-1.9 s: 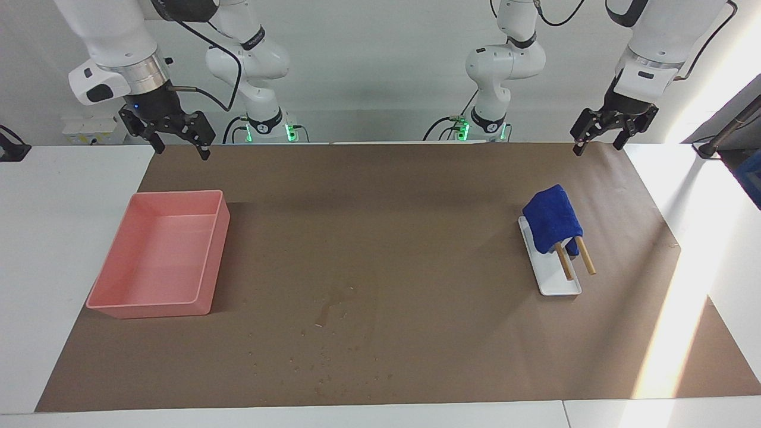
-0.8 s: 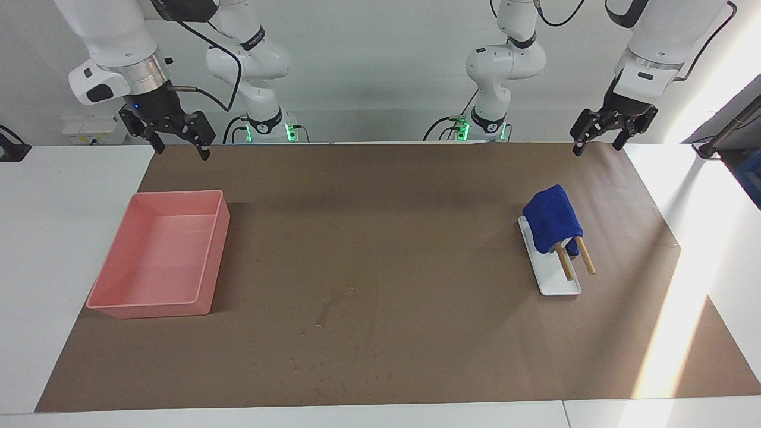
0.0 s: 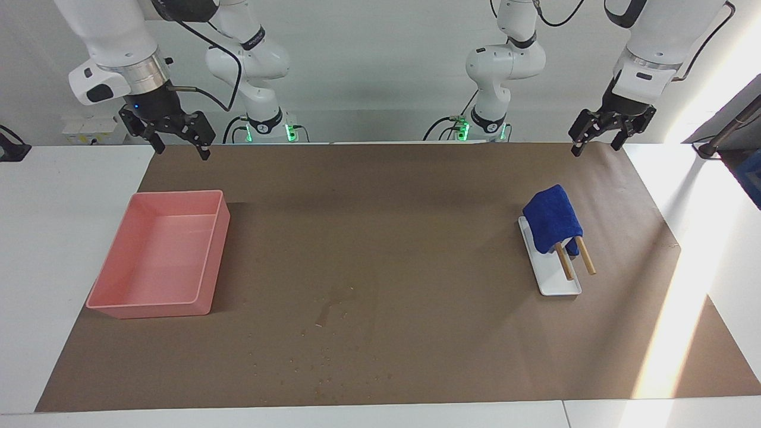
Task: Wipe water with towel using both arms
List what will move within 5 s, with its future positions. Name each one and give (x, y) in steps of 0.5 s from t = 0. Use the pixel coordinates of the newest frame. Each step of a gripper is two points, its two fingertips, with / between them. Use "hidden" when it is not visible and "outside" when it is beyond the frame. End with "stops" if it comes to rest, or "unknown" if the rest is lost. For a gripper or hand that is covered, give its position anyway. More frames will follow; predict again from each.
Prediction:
robot's left gripper: (578, 153)/(614, 147) (583, 169)/(613, 158) (582, 188)/(594, 167) (580, 201)/(576, 175) (578, 215)/(570, 189) (579, 222)/(579, 197) (579, 219)/(592, 199) (572, 216)/(595, 201) (560, 215)/(586, 204) (563, 215)/(578, 208) (560, 215)/(573, 210)

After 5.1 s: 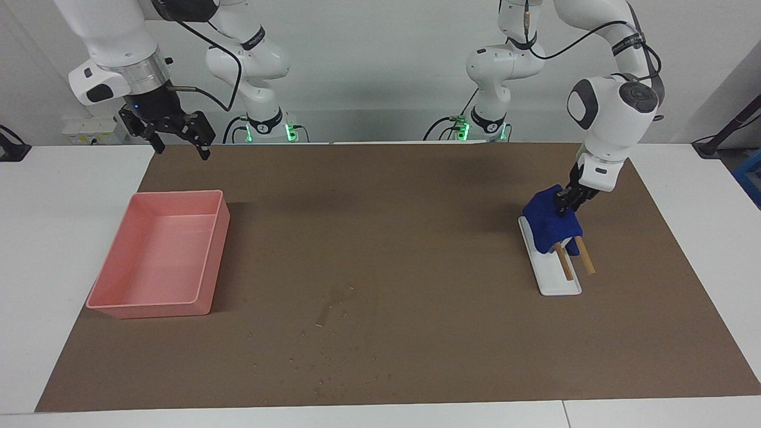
blue towel: (553, 219) (552, 219) (552, 219) (552, 219) (554, 217) (558, 210) (536, 211) (494, 202) (459, 191) (433, 181) (409, 180)
robot's left gripper: (560, 215)/(572, 210) (562, 214)/(571, 211) (562, 215)/(572, 211) (565, 214)/(573, 211) (569, 213)/(572, 212) (573, 203)/(575, 203) (558, 195)/(560, 194) (504, 183)/(504, 181) (465, 169)/(464, 168) (442, 161)/(441, 160) (418, 163)/(416, 161)
robot's right gripper: (163, 150)/(205, 156) (163, 150)/(205, 156) (163, 150)/(205, 156) (163, 150)/(205, 156) (165, 149)/(207, 155) (168, 149)/(210, 155) (172, 150)/(213, 156) (212, 158)/(248, 166) (289, 170)/(314, 185) (344, 155)/(359, 177) (371, 150)/(381, 174)

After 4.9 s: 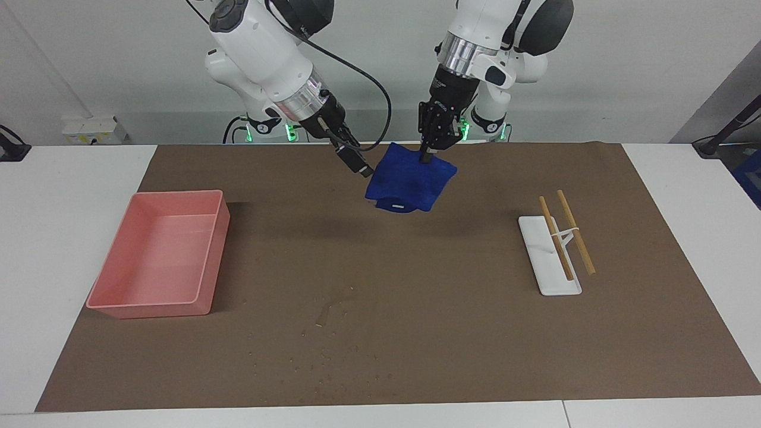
blue towel: (410, 180) (403, 185) (398, 185) (398, 184) (393, 183) (385, 180) (367, 195) (343, 239) (321, 298) (322, 331) (328, 326)
robot's left gripper: (418, 163)/(417, 161) (408, 161)/(406, 159) (405, 162)/(404, 160) (405, 162)/(403, 161) (401, 161)/(399, 159) (395, 158)/(393, 156) (392, 159)/(389, 156) (416, 170)/(401, 151) (453, 176)/(453, 151) (502, 165)/(517, 143) (542, 154)/(572, 140)
robot's right gripper: (368, 150)/(378, 174) (383, 154)/(388, 166) (364, 160)/(368, 184) (363, 160)/(363, 185) (378, 166)/(376, 192) (387, 181)/(386, 188) (371, 192)/(371, 196) (339, 237)/(339, 241) (323, 302)/(323, 305) (320, 340)/(321, 343) (331, 331)/(332, 335)

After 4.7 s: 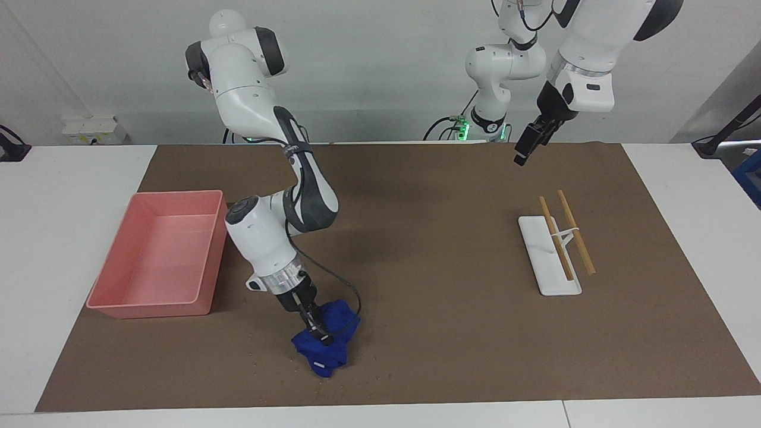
blue towel: (326, 338) (329, 321) (332, 304) (332, 284) (330, 263) (301, 243) (253, 220) (165, 219) (162, 224) (178, 237) (185, 244)
robot's left gripper: (517, 163)/(538, 143) (551, 151)/(586, 139) (552, 145)/(593, 137) (551, 146)/(591, 137) (560, 141)/(603, 137) (574, 143)/(618, 142) (586, 142)/(631, 140) (575, 145)/(619, 145) (572, 148)/(615, 149) stops
robot's right gripper: (327, 339)/(328, 342) (331, 326)/(332, 330) (332, 304)/(333, 307) (333, 281)/(334, 284) (328, 259)/(329, 262) (317, 245)/(318, 248) (256, 220)/(259, 222) (166, 217)/(169, 219) (163, 223)/(167, 224) (170, 234)/(180, 237) (161, 220)/(193, 227)

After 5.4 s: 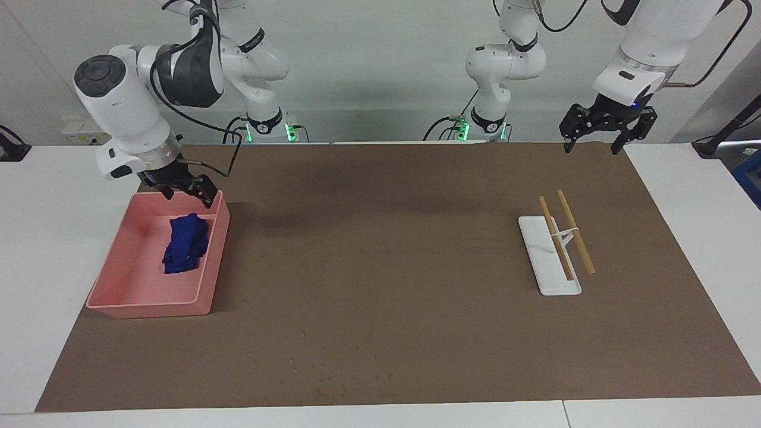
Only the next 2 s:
robot's right gripper: (174, 195)/(210, 203) (173, 169)/(213, 179) (172, 159)/(212, 169) (172, 152)/(213, 162) (182, 152)/(221, 160)

